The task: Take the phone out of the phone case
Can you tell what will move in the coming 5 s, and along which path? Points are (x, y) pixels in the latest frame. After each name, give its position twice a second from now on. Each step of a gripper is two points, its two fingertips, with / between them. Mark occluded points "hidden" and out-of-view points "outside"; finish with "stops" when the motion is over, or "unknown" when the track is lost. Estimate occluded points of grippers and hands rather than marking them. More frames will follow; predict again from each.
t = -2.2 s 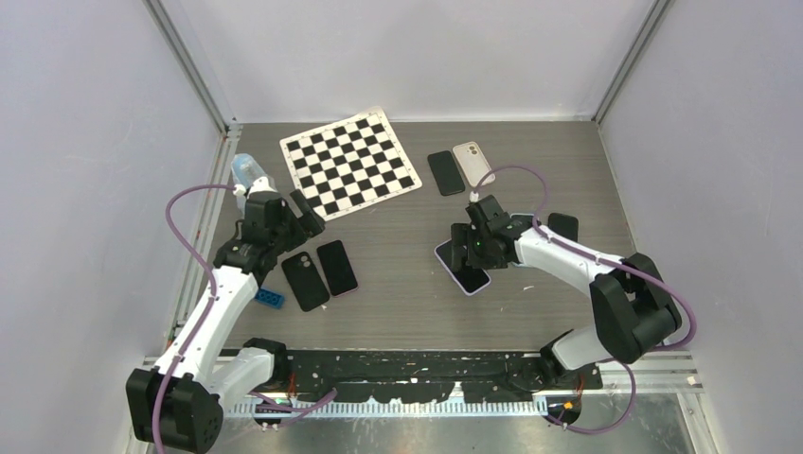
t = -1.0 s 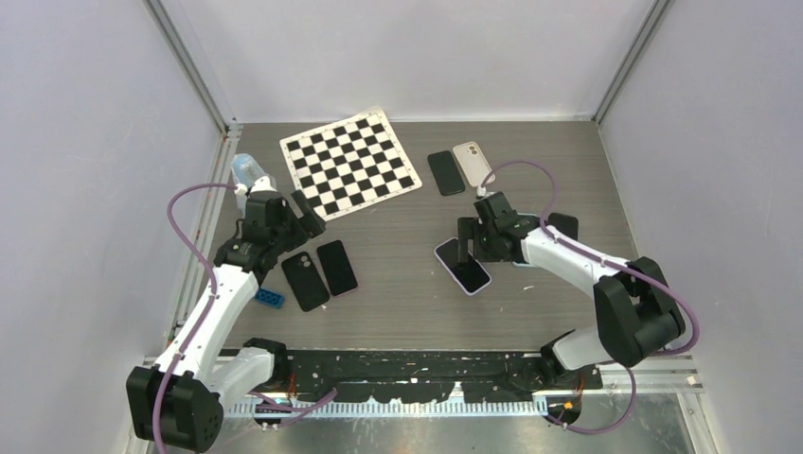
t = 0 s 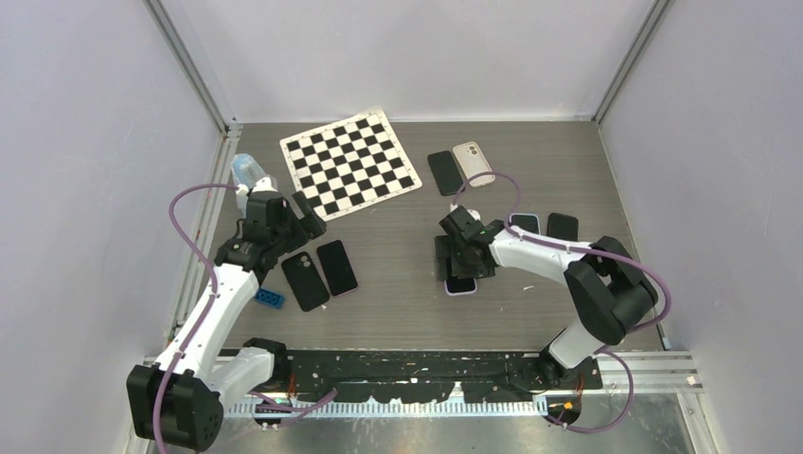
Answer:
black smartphone: (458, 266) (457, 265) (457, 262) (418, 247) (400, 249) (396, 252) (393, 242) (385, 208) (380, 192) (362, 187) (360, 189)
lavender phone case: (458, 266) (457, 265) (457, 262) (418, 247) (400, 249) (396, 252) (393, 242) (385, 208) (380, 192) (362, 187) (360, 189)
robot's left gripper: (295, 238)/(323, 222) (293, 239)/(324, 222) (300, 233)/(331, 217) (344, 252)/(365, 234) (377, 253)/(390, 236) (390, 246)/(392, 243) (391, 237)/(393, 235) (383, 197)/(385, 197) (376, 181)/(377, 180) (356, 178)/(356, 176) (356, 181)/(356, 179)
robot's right gripper: (444, 278)/(475, 276) (444, 277)/(473, 276) (442, 273)/(471, 273) (409, 254)/(435, 256) (390, 255)/(412, 259) (386, 258)/(408, 261) (392, 246)/(414, 249) (417, 222)/(431, 221) (390, 231)/(402, 229) (382, 215)/(388, 215) (372, 220)/(377, 220)

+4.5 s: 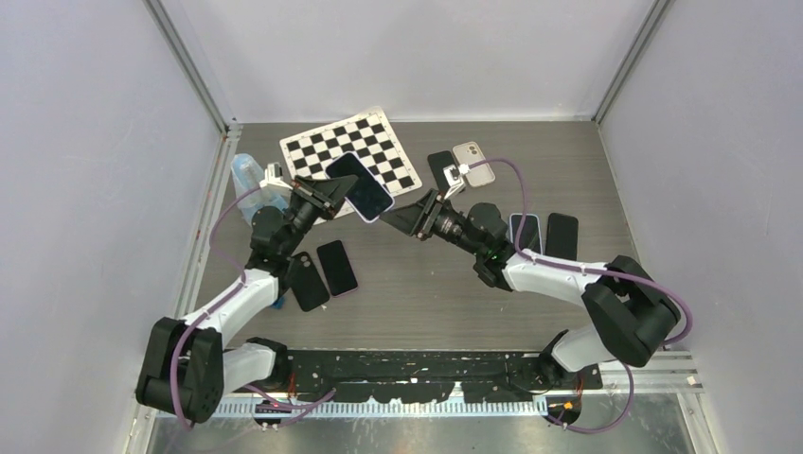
black smartphone: (360, 187) (360, 189) (360, 187) (365, 198) (365, 203) (360, 198) (365, 207) (366, 208) (366, 206) (364, 200) (364, 195)
lavender phone case: (360, 187) (360, 189) (360, 187) (365, 199) (366, 204) (360, 198) (365, 207) (366, 208) (366, 206) (364, 200) (364, 196)
robot's left gripper: (355, 178)/(355, 176) (356, 181)/(356, 179) (356, 180)/(356, 178) (356, 184)/(356, 181) (363, 199)/(364, 196) (355, 186)/(357, 184) (368, 196)/(370, 196) (370, 195)/(371, 196) (371, 193)/(372, 193) (369, 188)/(370, 186) (368, 185)/(369, 182)
robot's right gripper: (381, 214)/(387, 215) (371, 220)/(375, 220) (366, 221)/(369, 221) (364, 226)/(369, 224) (375, 241)/(376, 241) (391, 237)/(403, 230) (386, 240)/(392, 237) (381, 243)/(383, 242) (380, 243)/(381, 242) (381, 236)/(383, 235) (384, 231)/(384, 230)

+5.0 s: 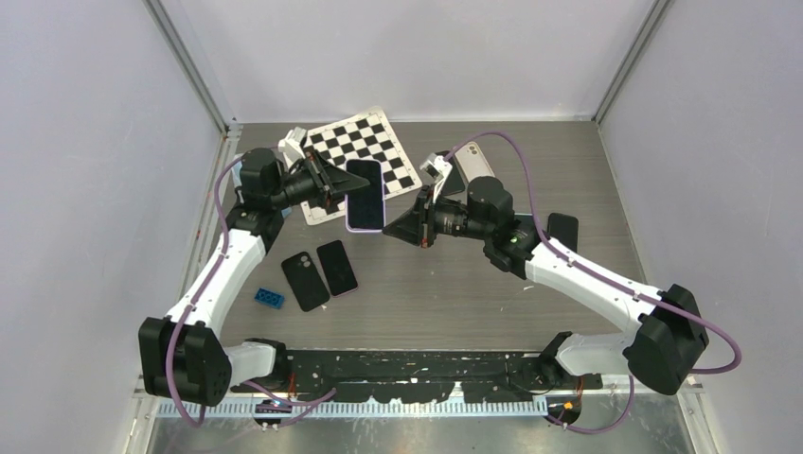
black smartphone: (364, 194) (369, 197) (366, 203) (367, 204) (369, 201) (374, 198) (376, 201) (376, 203) (374, 201) (379, 202) (381, 207)
lavender phone case: (364, 196) (369, 197) (366, 203) (367, 204) (369, 201) (374, 198) (376, 201) (376, 203) (374, 201) (379, 202) (381, 207)
robot's left gripper: (368, 184)/(369, 182) (371, 185)/(372, 184) (370, 190)/(371, 190) (372, 193)/(372, 193) (376, 187)/(377, 187) (380, 185)/(381, 184) (383, 189)/(383, 188) (383, 190)/(383, 189) (381, 188)/(380, 188) (387, 190)/(387, 188) (389, 195)/(389, 192)
robot's right gripper: (384, 230)/(385, 230) (383, 241)/(391, 233) (381, 250)/(386, 241) (379, 249)/(381, 243) (378, 245)/(378, 245) (376, 241)/(381, 236) (376, 235)/(378, 233) (377, 246)/(378, 240) (377, 247)/(377, 246) (380, 249)/(381, 247) (383, 250)/(385, 247)

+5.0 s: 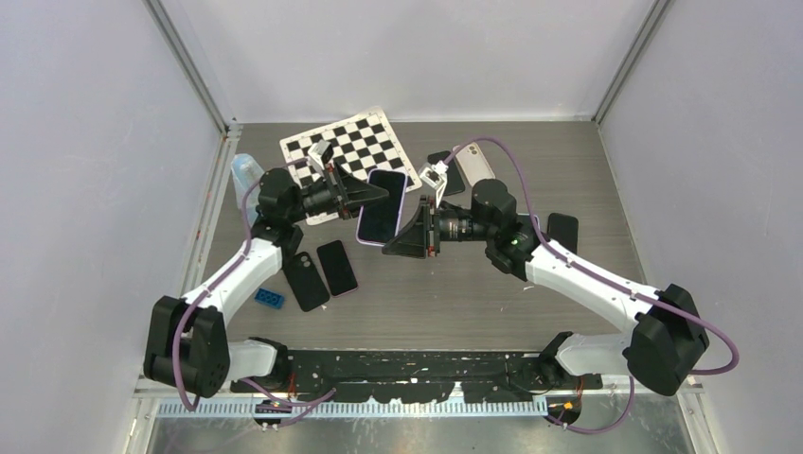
robot's left gripper: (389, 195)/(388, 193) (387, 194)/(387, 191) (385, 193)/(384, 189) (377, 186)/(377, 182) stops
robot's right gripper: (384, 250)/(385, 247) (387, 248)/(388, 243) (388, 243)/(388, 243) (391, 248)/(399, 237) (396, 220)/(399, 221) (388, 223)/(389, 223) (384, 227)/(385, 226) (382, 236)/(382, 229) (377, 238)/(380, 227) stops

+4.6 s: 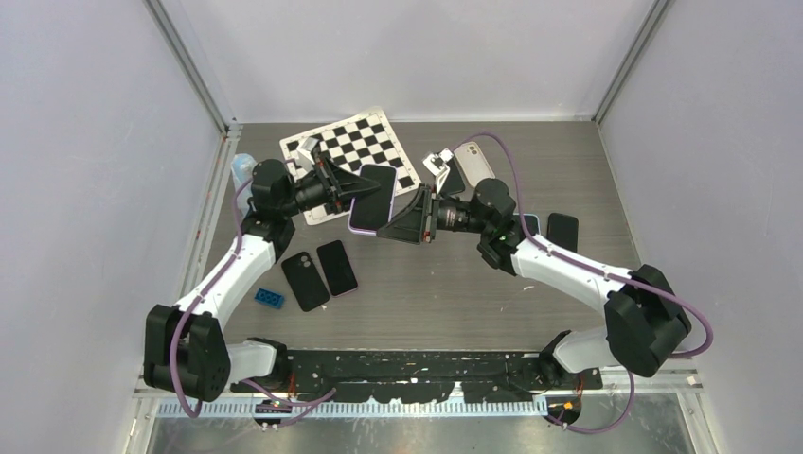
black smartphone: (373, 198) (372, 197) (371, 196) (370, 196) (371, 194) (374, 194) (375, 188) (373, 181) (369, 180) stops
lavender phone case: (373, 199) (372, 198) (371, 197) (370, 196) (371, 195) (374, 196) (375, 190) (373, 184) (369, 183) stops
robot's left gripper: (380, 188)/(380, 184) (377, 185)/(377, 182) (377, 185)/(377, 182) (377, 186)/(378, 182) (377, 184)/(377, 180) (376, 187)/(376, 182) (375, 177)/(374, 173) (373, 173)/(372, 169) (367, 174)/(366, 170) (359, 173)/(358, 169) (361, 171)/(360, 167)
robot's right gripper: (378, 233)/(379, 229) (376, 232)/(378, 226) (377, 232)/(380, 225) (379, 231)/(382, 224) (380, 230)/(384, 221) (379, 229)/(390, 215) (380, 212)/(394, 209) (370, 208)/(382, 210) (368, 208)/(374, 208) (365, 208)/(369, 209) (381, 200)/(387, 204)

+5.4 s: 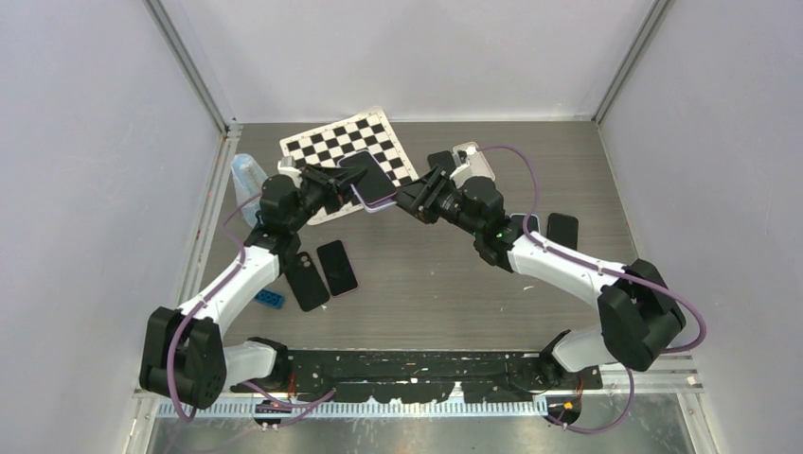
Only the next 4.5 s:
black smartphone: (369, 178) (372, 174) (372, 178) (378, 191) (388, 203) (393, 211) (394, 215) (394, 217) (390, 216) (380, 210)
lavender phone case: (370, 181) (373, 178) (373, 182) (379, 194) (389, 206) (396, 212) (398, 215) (400, 217) (402, 220) (414, 221)
robot's left gripper: (367, 172)/(366, 168) (371, 167)/(370, 164) (377, 167)/(377, 163) (374, 207)/(381, 183) (349, 197)/(371, 188) (388, 211)/(408, 228) (386, 215)/(397, 229) (388, 212)/(398, 225) (389, 216)/(390, 218) (383, 207)/(384, 208)
robot's right gripper: (390, 191)/(396, 198) (386, 190)/(390, 195) (379, 194)/(380, 195) (382, 208)/(383, 209) (392, 212)/(393, 213) (396, 222)/(398, 224) (397, 222)/(399, 224) (396, 222)/(398, 225) (398, 224)/(400, 227) (419, 233)/(421, 235)

